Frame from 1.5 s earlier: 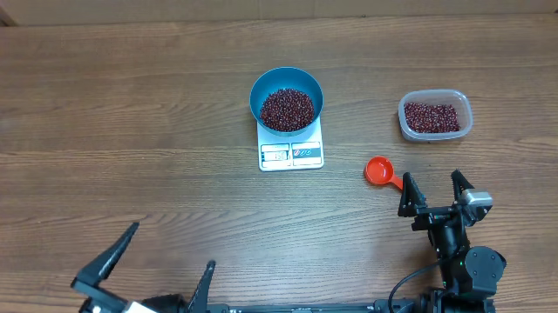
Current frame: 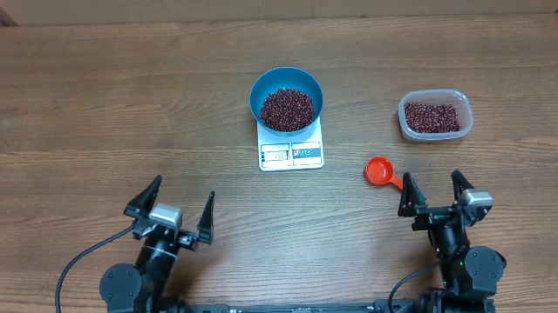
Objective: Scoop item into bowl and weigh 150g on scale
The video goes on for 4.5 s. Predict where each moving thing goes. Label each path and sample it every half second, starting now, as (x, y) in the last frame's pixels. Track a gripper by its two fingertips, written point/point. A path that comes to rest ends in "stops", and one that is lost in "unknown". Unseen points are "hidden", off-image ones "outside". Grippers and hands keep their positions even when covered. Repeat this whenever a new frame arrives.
robot's left gripper: (162, 178)/(212, 193) (164, 174)/(211, 187) (156, 180)/(203, 186) stops

